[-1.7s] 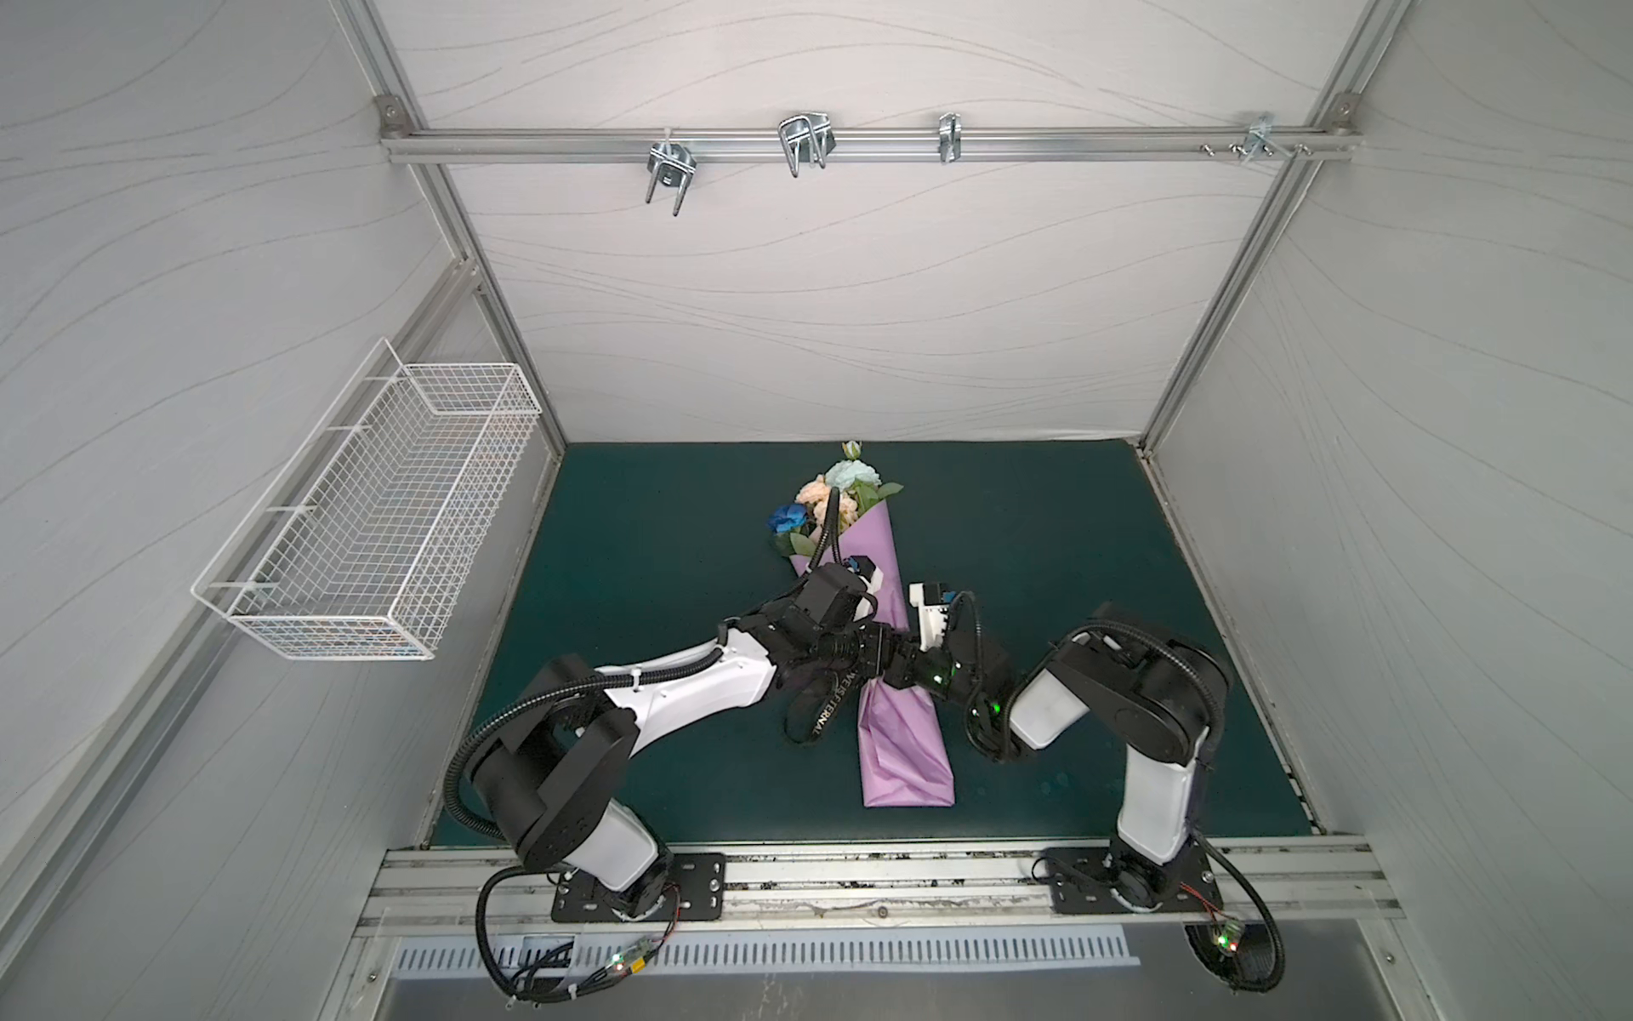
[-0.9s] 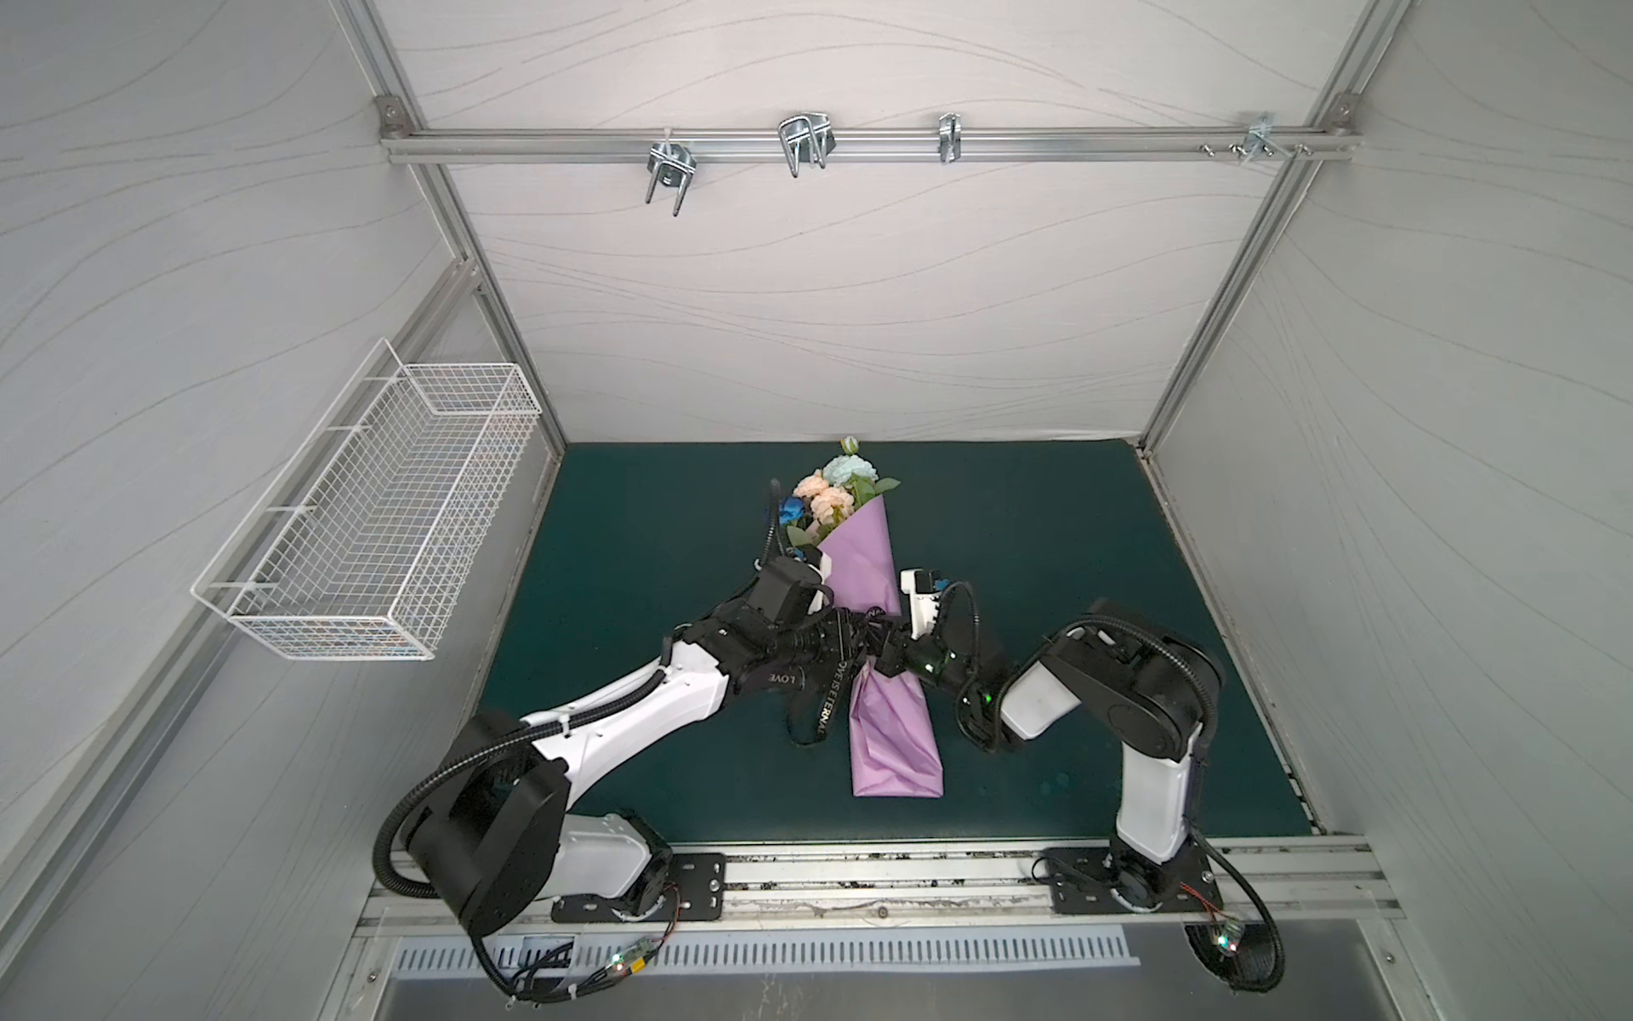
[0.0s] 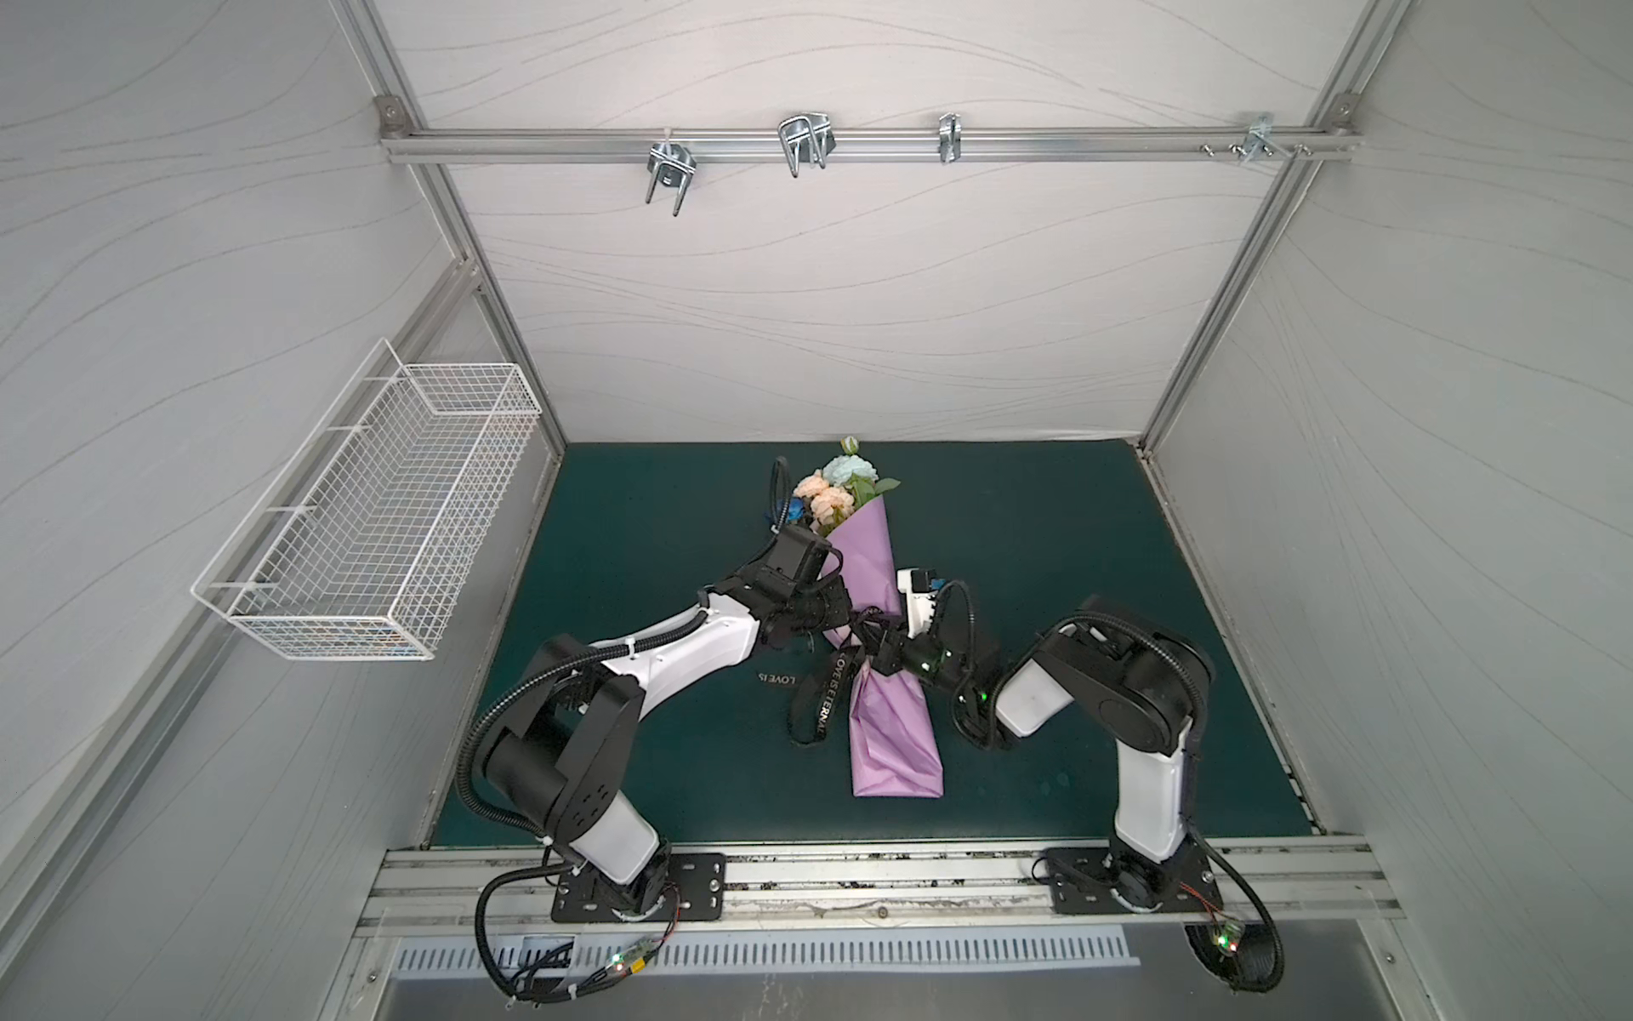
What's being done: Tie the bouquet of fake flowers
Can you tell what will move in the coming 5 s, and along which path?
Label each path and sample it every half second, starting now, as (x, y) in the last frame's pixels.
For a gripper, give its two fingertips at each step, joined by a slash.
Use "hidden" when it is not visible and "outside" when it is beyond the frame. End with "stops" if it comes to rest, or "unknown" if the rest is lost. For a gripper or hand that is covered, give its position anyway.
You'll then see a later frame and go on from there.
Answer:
robot's left gripper: (835, 607)/(850, 602) (842, 608)/(859, 603) (851, 608)/(863, 604) (857, 604)/(857, 604) (852, 596)/(852, 596) (848, 584)/(849, 584) (856, 580)/(856, 579) (861, 578)/(861, 578) (862, 575)/(862, 575) stops
robot's right gripper: (853, 618)/(853, 618) (854, 617)/(855, 617) (853, 616)/(853, 616) (852, 618)/(856, 616) (869, 634)/(876, 631) (890, 607)/(898, 605) (868, 611)/(874, 611) (859, 612)/(866, 611) (856, 617)/(863, 616) (857, 640)/(866, 639) (860, 616)/(872, 615)

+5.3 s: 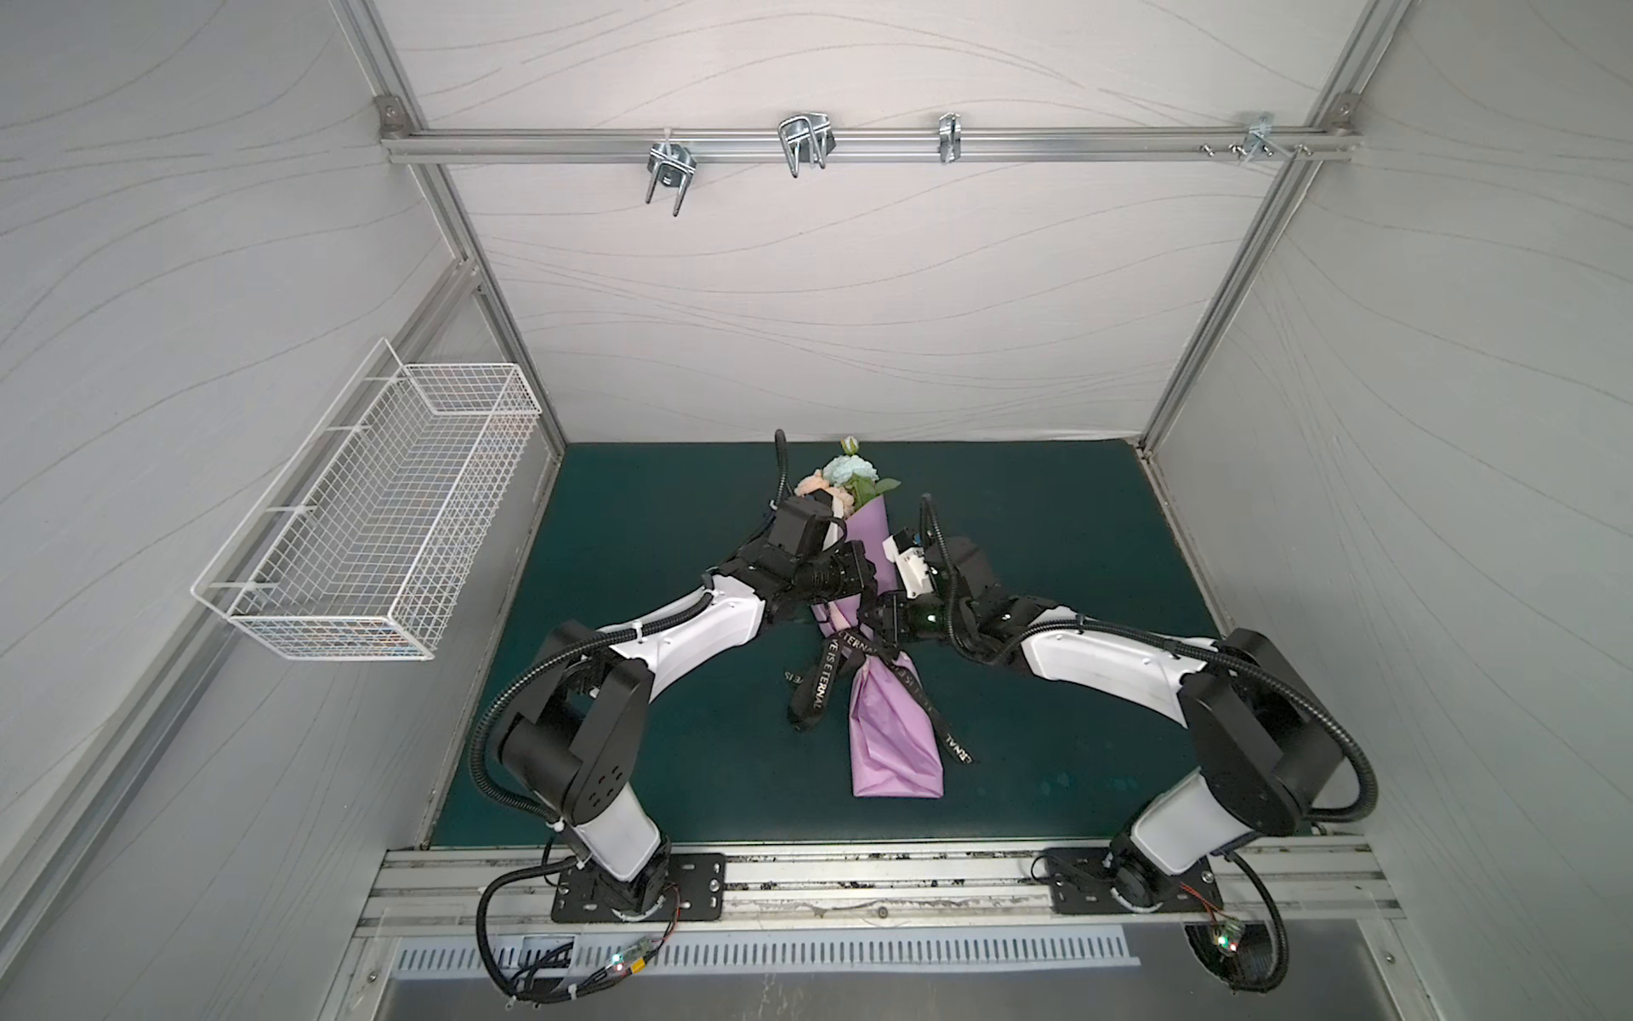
robot's left gripper: (875, 569)/(875, 569) (878, 571)/(879, 571) (845, 587)/(868, 580) (810, 657)/(822, 655) (819, 660)/(833, 657) (831, 653)/(835, 653) (831, 663)/(850, 661) (835, 660)/(861, 657) (849, 650)/(849, 650) stops
robot's right gripper: (856, 616)/(866, 614) (852, 617)/(862, 616) (860, 615)/(861, 615) (862, 615)/(863, 615) (863, 619)/(863, 619) (863, 620)/(864, 620) (865, 623)/(866, 623) (865, 622)/(865, 622) (868, 620)/(869, 620) (891, 622)/(891, 622) (904, 626)/(904, 626)

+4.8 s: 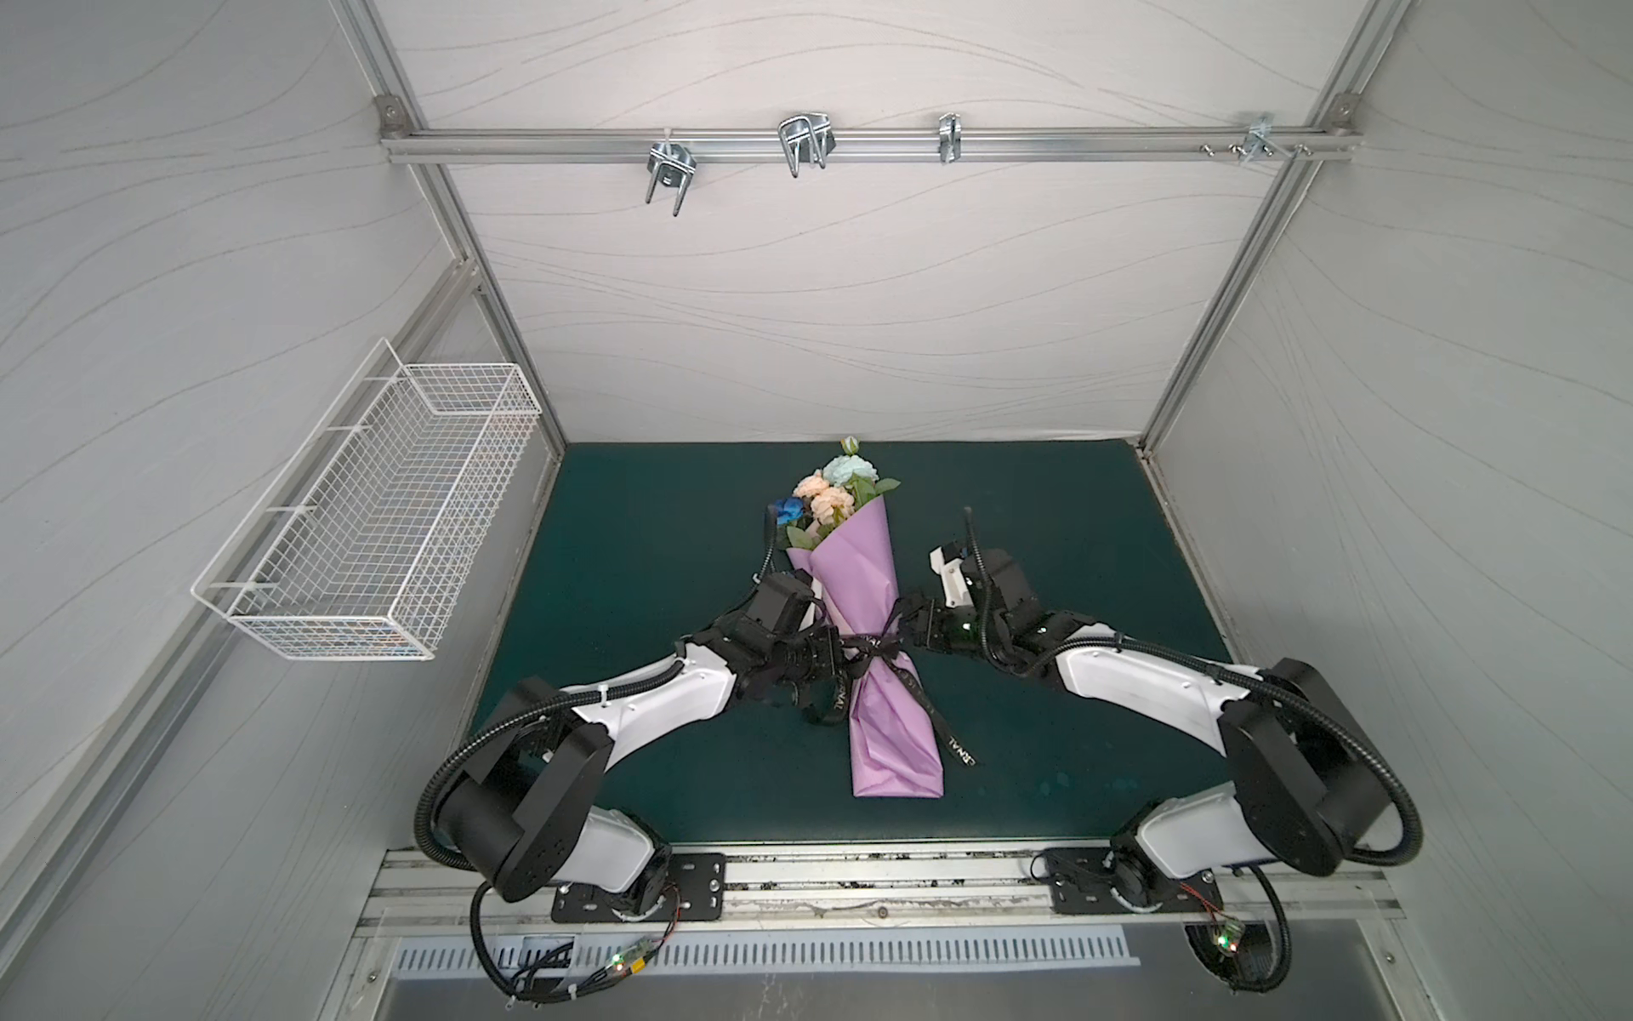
robot's left gripper: (842, 656)/(842, 656) (847, 666)/(858, 664) (794, 639)/(816, 634) (788, 667)/(800, 665) (820, 679)/(832, 680) (825, 672)/(849, 677) (841, 650)/(857, 652) (864, 647)/(876, 647) (877, 672)/(889, 670) (841, 657)/(868, 667) (849, 665)/(876, 686)

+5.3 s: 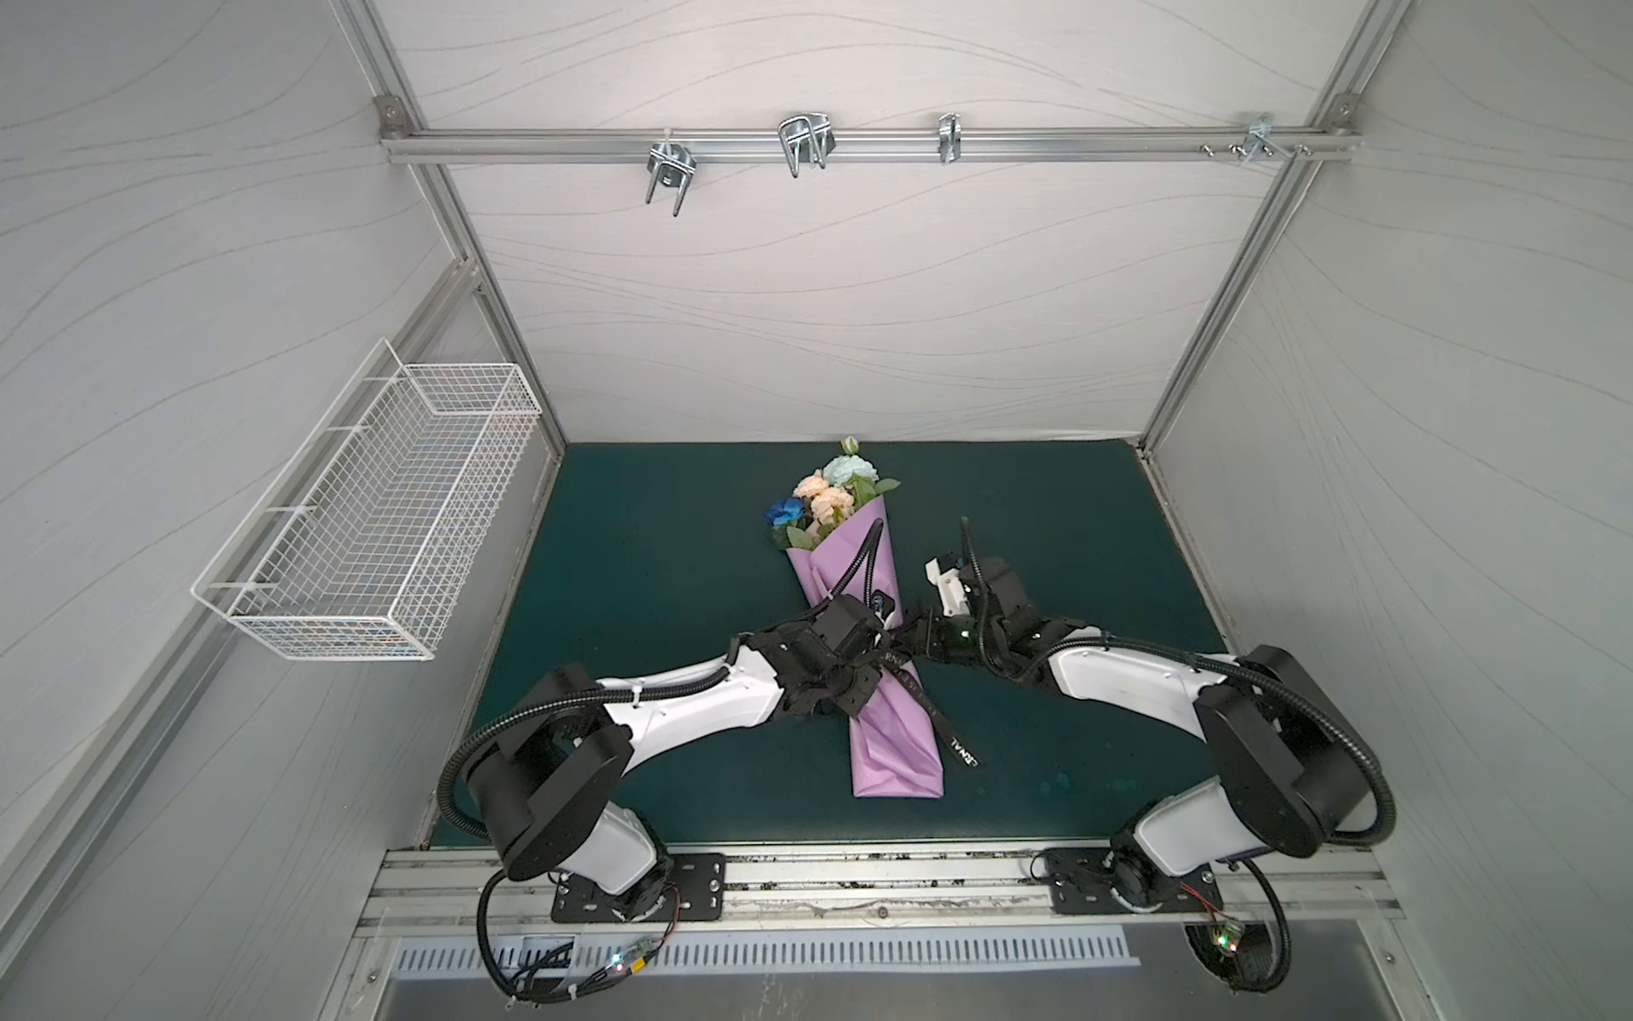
robot's left gripper: (853, 660)/(871, 674) (870, 667)/(871, 667) (862, 651)/(862, 651) (863, 663)/(863, 663) (831, 697)/(831, 697) (830, 696)/(830, 696) (816, 685)/(817, 685) (810, 677)/(811, 677) (797, 643)/(828, 645) (816, 712)/(847, 725) (831, 711)/(865, 729)
robot's right gripper: (897, 636)/(897, 636) (896, 636)/(897, 636) (896, 632)/(897, 632) (899, 631)/(899, 632) (921, 619)/(922, 620) (922, 622)/(922, 623) (928, 627)/(929, 628) (934, 636)/(935, 636) (920, 627)/(921, 627) stops

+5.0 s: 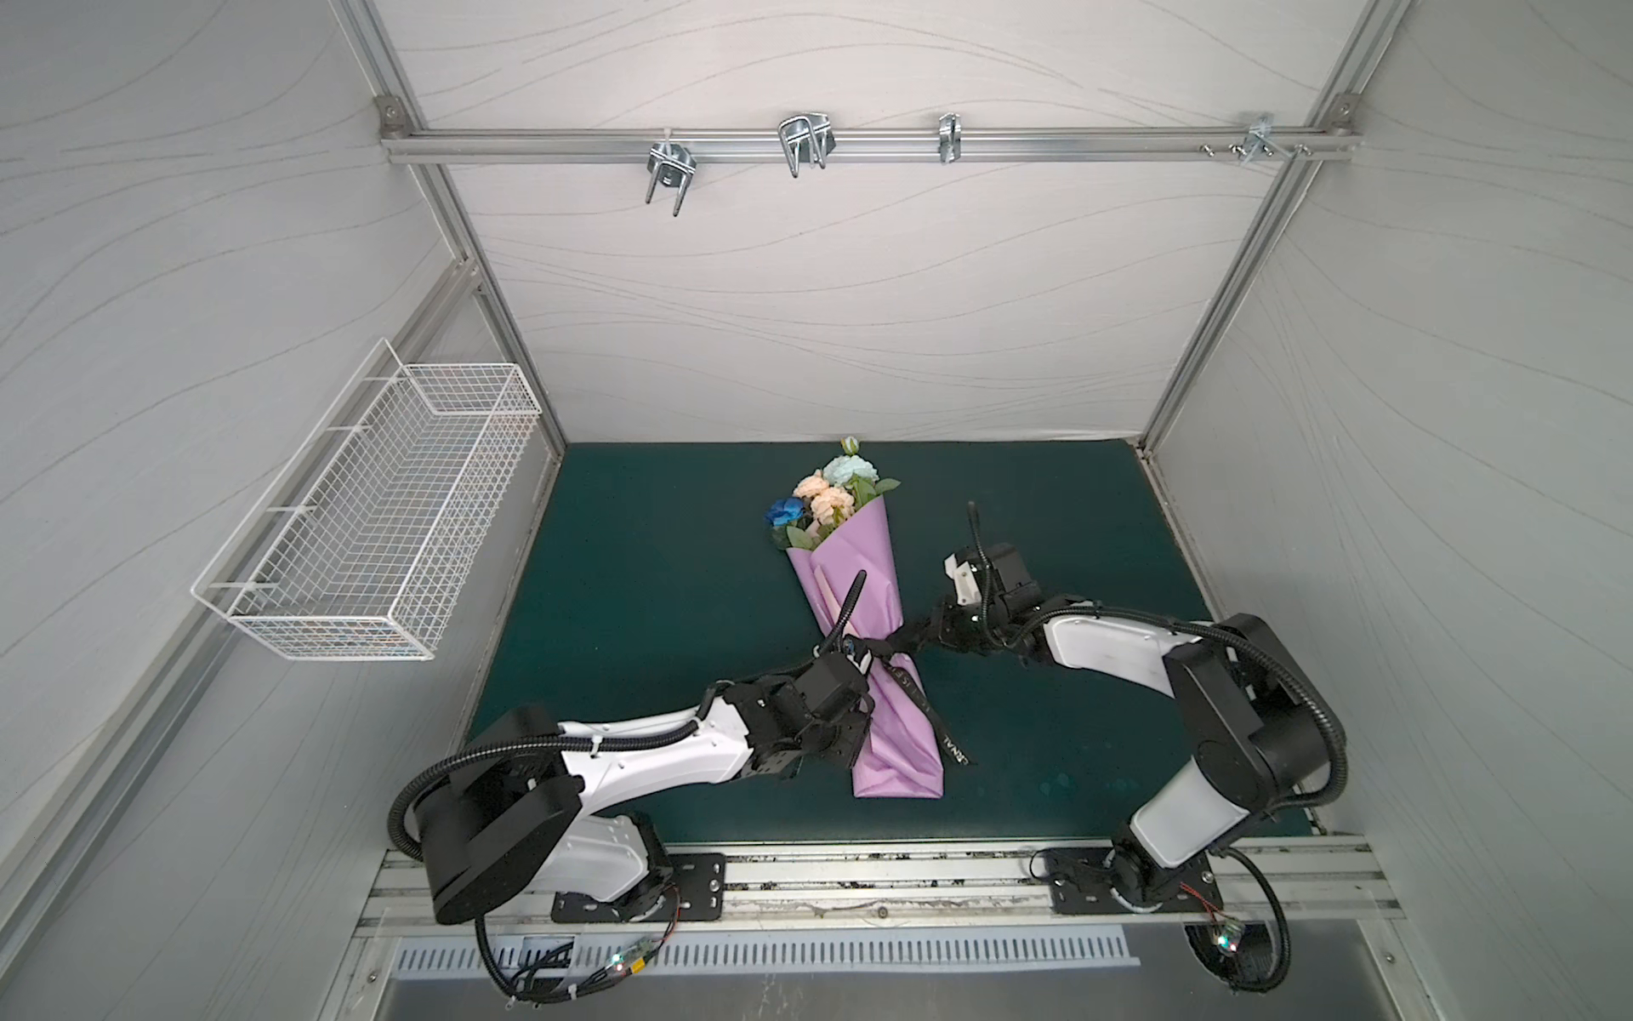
robot's left gripper: (831, 710)/(865, 729) (850, 700)/(851, 701) (817, 725)/(817, 725) (769, 745)/(770, 745) (758, 748)/(758, 748) (718, 748)/(753, 740) (808, 671)/(839, 678) (853, 662)/(878, 672) (858, 673)/(858, 673) (835, 664)/(835, 664) (821, 670)/(822, 670)

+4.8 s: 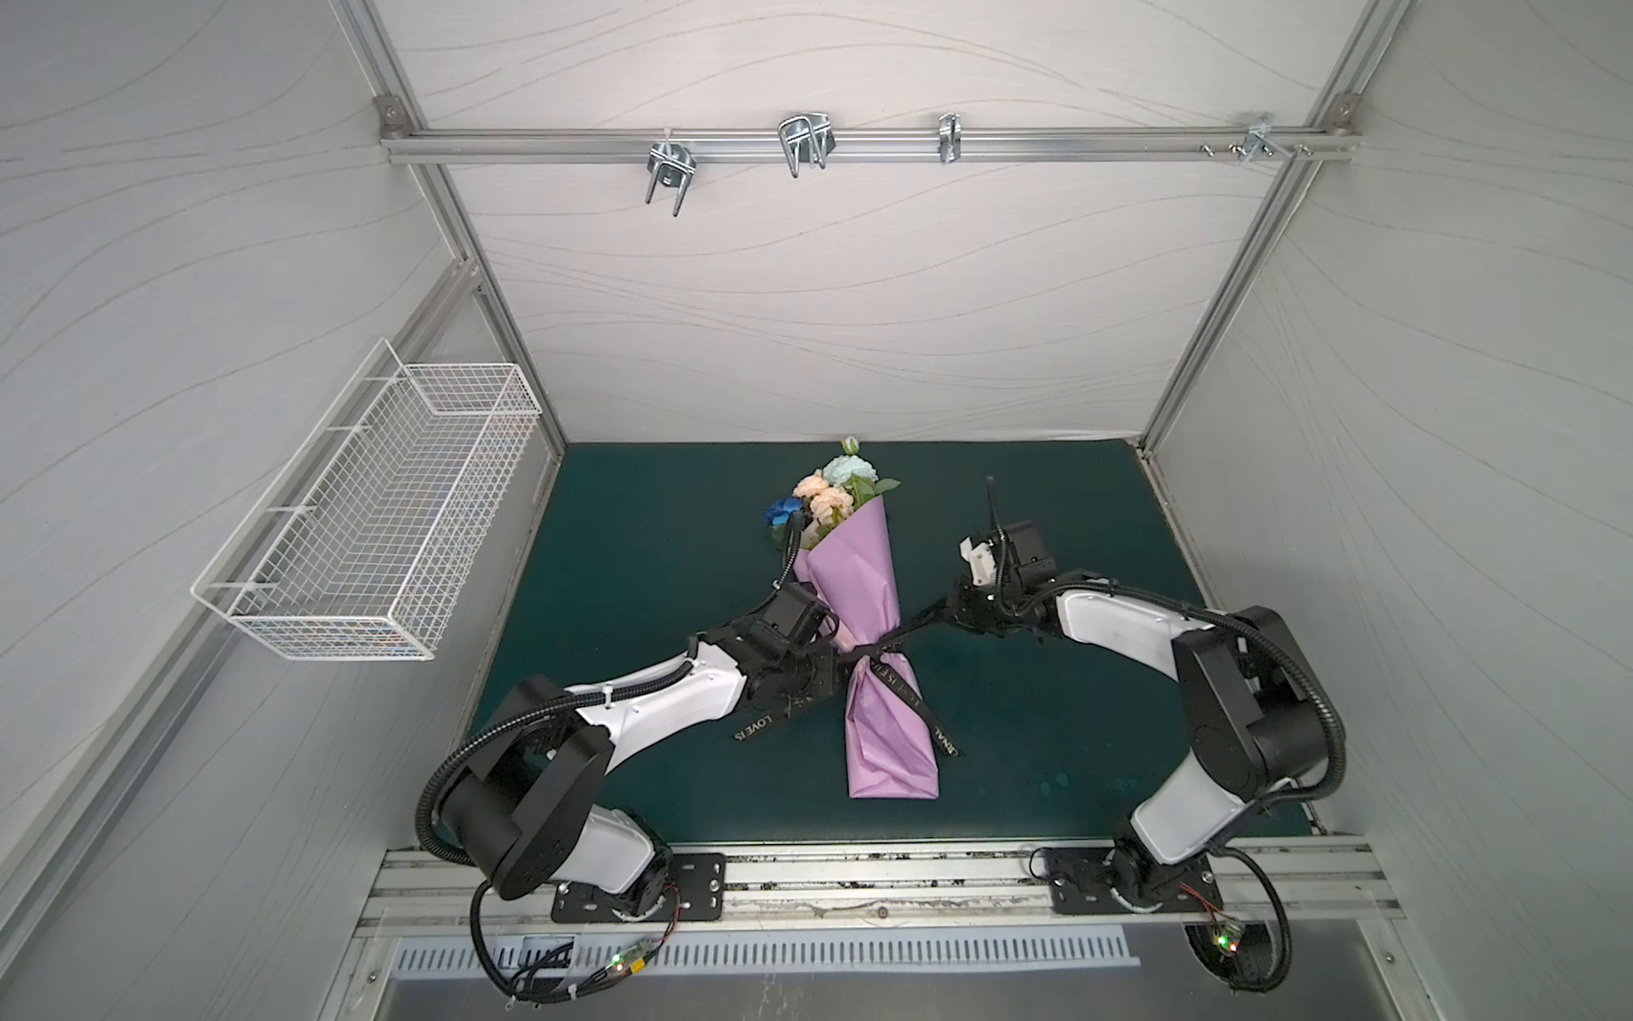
robot's left gripper: (823, 671)/(824, 671) (819, 671)/(820, 671) (816, 671)/(816, 671) (799, 666)/(824, 663) (718, 608)/(784, 600) (609, 605)/(681, 579) (598, 613)/(664, 590) (624, 614)/(688, 604) (645, 602)/(706, 598) (628, 581)/(687, 570) (628, 583)/(687, 572)
robot's right gripper: (936, 613)/(936, 613) (946, 620)/(946, 620) (954, 625)/(955, 626) (953, 618)/(972, 626) (998, 590)/(1036, 603) (1072, 582)/(1137, 603) (1086, 584)/(1156, 601) (1076, 583)/(1145, 594) (1077, 589)/(1144, 600) (1072, 596)/(1137, 606) (1026, 589)/(1082, 584)

